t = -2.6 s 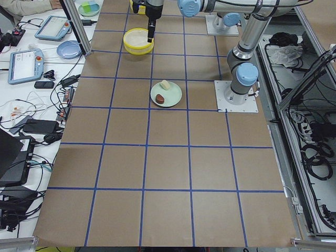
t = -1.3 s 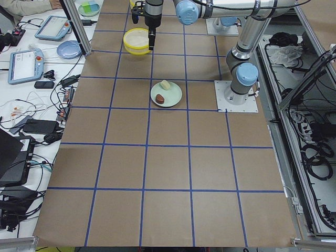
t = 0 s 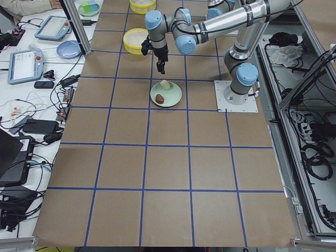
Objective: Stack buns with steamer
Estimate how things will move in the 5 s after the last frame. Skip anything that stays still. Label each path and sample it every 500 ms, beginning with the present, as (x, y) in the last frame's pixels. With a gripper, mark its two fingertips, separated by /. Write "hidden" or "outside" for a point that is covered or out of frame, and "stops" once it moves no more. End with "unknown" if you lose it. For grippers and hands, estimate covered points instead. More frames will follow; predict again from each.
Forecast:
white bun: (165, 85) (165, 85) (165, 85) (164, 84) (158, 80) (151, 69) (143, 51) (136, 36) (135, 38) (135, 40) hidden
robot's left gripper: (164, 74)/(167, 62) (166, 80)/(170, 69) (163, 87)/(168, 76) (163, 89)/(167, 80) (160, 84)/(161, 82) (149, 71)/(149, 69) (139, 48)/(139, 47) (136, 35)/(136, 33) (138, 38)/(138, 37) (140, 41)/(139, 37) (141, 42)/(137, 30)

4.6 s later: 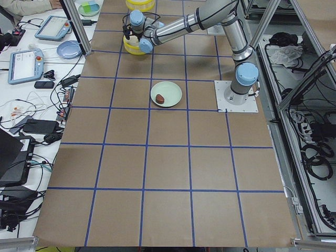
brown bun: (160, 99) (160, 99) (160, 99) (160, 99) (160, 99) (160, 99) (160, 99) (160, 99) (159, 99) (150, 88) (142, 74)
yellow steamer tier: (140, 2) (139, 4) (137, 6) (136, 9) (137, 17) (138, 26) (138, 32) stops
robot's left gripper: (141, 41)/(139, 36) (140, 41)/(137, 29) (137, 40)/(133, 28) (133, 60)/(131, 48) (146, 81)/(145, 70) (156, 95)/(159, 83) (157, 101)/(162, 90) (159, 103)/(162, 94) (159, 100)/(160, 97) (149, 91)/(150, 89) (144, 74)/(144, 73)
robot's right gripper: outside outside outside (141, 5)/(141, 4) (142, 17)/(143, 17) (145, 26)/(146, 25) stops

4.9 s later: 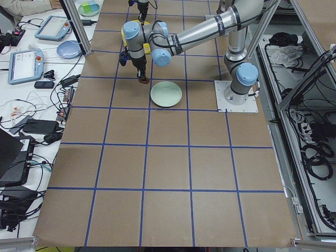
brown bun: (144, 80) (139, 60) (134, 39) (134, 33) (135, 33) (135, 33) (134, 30) hidden hidden hidden (134, 30)
robot's left gripper: (144, 80)/(144, 79) (138, 56)/(138, 55) (133, 36)/(132, 35) (136, 31)/(135, 30) (136, 30)/(135, 29) (139, 33)/(133, 25) (136, 39)/(129, 27) (137, 53)/(134, 42) (146, 58)/(146, 47) (158, 47)/(158, 36) (160, 46)/(159, 35)
robot's right gripper: (144, 27)/(144, 26) (144, 27)/(144, 26) (142, 26)/(145, 22) (148, 14)/(152, 8) (157, 1)/outside outside outside outside stops

